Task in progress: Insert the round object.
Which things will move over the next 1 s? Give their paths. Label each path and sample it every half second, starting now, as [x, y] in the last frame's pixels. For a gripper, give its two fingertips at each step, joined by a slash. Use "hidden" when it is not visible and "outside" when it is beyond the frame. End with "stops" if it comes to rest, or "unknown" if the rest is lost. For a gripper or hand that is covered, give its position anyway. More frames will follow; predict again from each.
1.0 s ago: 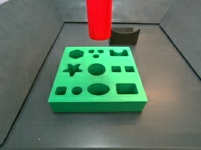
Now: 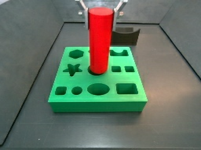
red cylinder peg: [100, 41] [97, 51] [96, 58]
robot gripper: [87, 29]/[114, 30] [85, 43]/[110, 43] [85, 50]/[108, 51]

